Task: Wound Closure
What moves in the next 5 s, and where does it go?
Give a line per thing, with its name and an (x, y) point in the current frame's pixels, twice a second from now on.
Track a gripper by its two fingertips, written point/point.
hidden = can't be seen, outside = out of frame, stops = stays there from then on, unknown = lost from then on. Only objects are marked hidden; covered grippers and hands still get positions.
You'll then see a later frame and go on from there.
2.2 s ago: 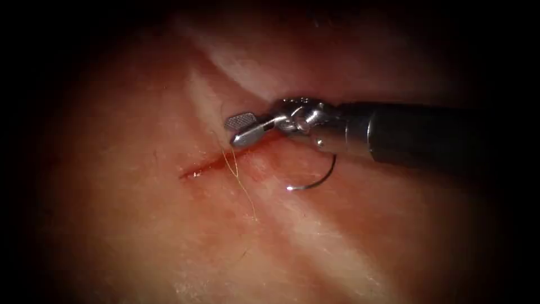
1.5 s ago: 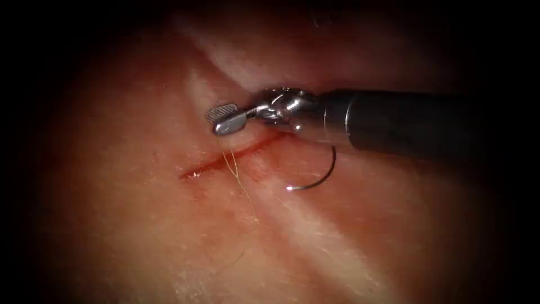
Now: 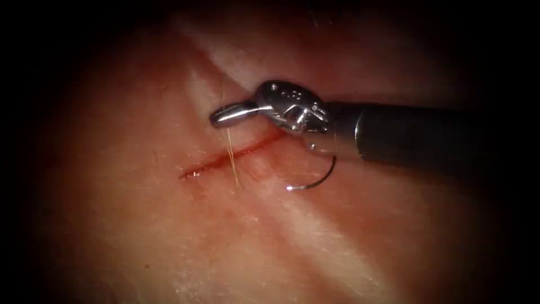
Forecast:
thin yellow suture thread: (231, 152) (228, 149) (228, 156) (229, 161) (227, 158) (226, 156) (226, 156) (225, 166) (225, 169) (234, 178) (243, 187)
right gripper: (211, 117)/(213, 123) (202, 105)/(204, 110) (198, 100)/(199, 105) (196, 98)/(198, 103) (194, 94)/(195, 100) (192, 91)/(193, 96) (190, 91)/(192, 96) (270, 15)/(258, 50) (281, 29)/(282, 66) (245, 62)/(249, 99) (210, 94)/(216, 132)

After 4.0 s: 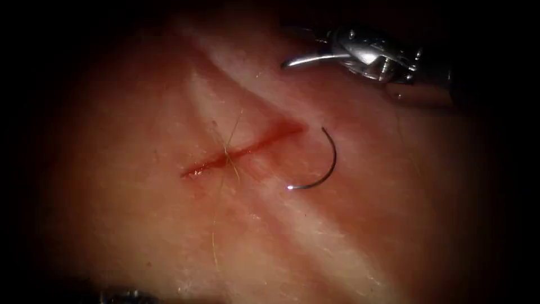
thin yellow suture thread: (225, 169) (234, 178) (243, 187) (244, 190) (233, 183) (222, 177) (225, 179) (233, 183) (240, 187) (241, 184) (241, 181)
left gripper: outside outside outside (266, 128)/(268, 138) (254, 108)/(256, 117) (243, 88)/(244, 96) (242, 110)/(243, 117) (245, 142)/(245, 149) (247, 174)/(248, 181) (249, 184)/(250, 191) (252, 188)/(253, 195)
right gripper: (281, 29)/(282, 66) (245, 62)/(249, 99) (210, 94)/(216, 132) (188, 120)/(196, 160) (188, 134)/(196, 178) (188, 148)/(196, 197) (200, 142)/(208, 187) (215, 131)/(224, 170) (231, 120)/(240, 152) (244, 120)/(246, 141) (256, 122)/(251, 131)

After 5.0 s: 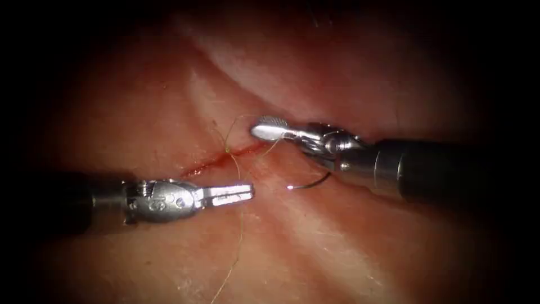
thin yellow suture thread: (241, 181) (239, 181) (237, 179) (235, 176) (234, 173) (231, 171) (228, 171) (217, 171) (196, 160) (193, 150) (204, 150)
left gripper: (252, 188)/(253, 195) (250, 189)/(250, 196) (247, 190)/(248, 197) (246, 190)/(247, 197) (244, 191)/(245, 197) (238, 192)/(239, 199) (233, 191)/(233, 198) (210, 174)/(211, 181) (184, 109)/(185, 116) (173, 43)/(174, 48) (170, 11)/(171, 14)
right gripper: (256, 122)/(251, 131) (245, 119)/(237, 128) (233, 117)/(223, 126) (219, 114)/(205, 125) (210, 108)/(196, 119) (201, 107)/(198, 113) (202, 115)/(202, 119) (213, 125)/(212, 129) (224, 145)/(225, 150) (229, 175)/(230, 180) (235, 197)/(236, 202)

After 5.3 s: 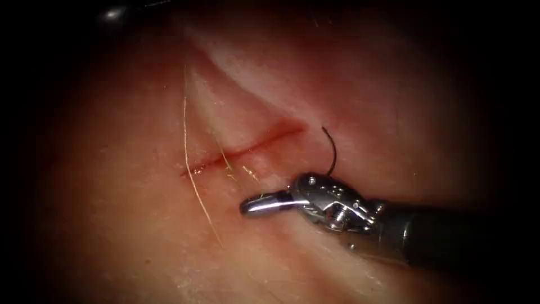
thin yellow suture thread: (211, 152) (211, 157) (211, 160) (211, 160) (209, 160) (199, 159) (193, 164) (187, 173) stops
right gripper: (240, 206)/(241, 211) (243, 203)/(244, 208) (244, 201)/(246, 206) (244, 204)/(245, 209) (243, 209)/(247, 221) (262, 197)/(274, 237) (319, 173)/(327, 211) (264, 119)/(265, 150) (222, 116)/(222, 147) (204, 125)/(204, 146) (185, 135)/(185, 146)

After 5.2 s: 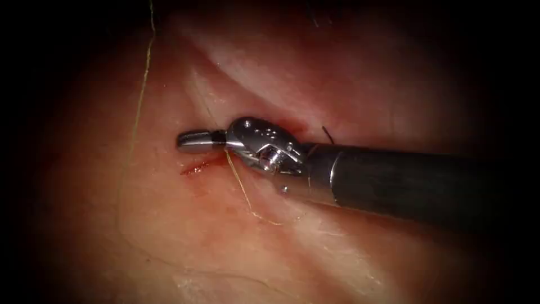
thin yellow suture thread: (186, 173) (181, 173) (169, 173) (167, 176) (167, 178) (167, 183) (202, 202) (204, 200) (194, 192) (192, 190) (215, 208)
left gripper: outside outside outside outside outside (132, 63)/(136, 164) (229, 119)/(234, 205) (208, 110)/(212, 184) outside (253, 40)/(260, 118) (315, 117)/(319, 180)
right gripper: (177, 139)/(178, 145) (204, 117)/(206, 154) (295, 122)/(301, 157) (301, 129)/(306, 165) (301, 138)/(307, 173) (307, 143)/(314, 179) (308, 150)/(316, 185) (298, 162)/(307, 201) (302, 161)/(312, 200) (309, 161)/(319, 198) (336, 175)/(347, 212)

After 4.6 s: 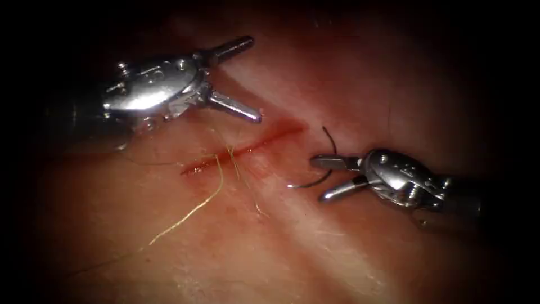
thin yellow suture thread: (192, 190) (221, 213) (220, 215) (225, 219) (228, 221) (217, 207) (185, 173) (162, 149) (170, 166) (175, 176) (175, 176)
left gripper: (253, 40)/(260, 118) (331, 137)/(334, 195) (304, 179)/(306, 228) (291, 197)/(292, 242) (286, 215)/(285, 237) (277, 205)/(274, 210) (259, 148)/(257, 155) (246, 103)/(243, 111) (246, 103)/(243, 111) (247, 103)/(244, 110) (252, 104)/(250, 111)
right gripper: (310, 161)/(320, 198) (343, 179)/(354, 215) (347, 180)/(356, 216) (346, 181)/(355, 217) (344, 181)/(353, 217) (329, 174)/(336, 211) (295, 158)/(298, 194) (262, 143)/(262, 180) (230, 133)/(228, 170) (203, 128)/(200, 166) (190, 127)/(188, 164)

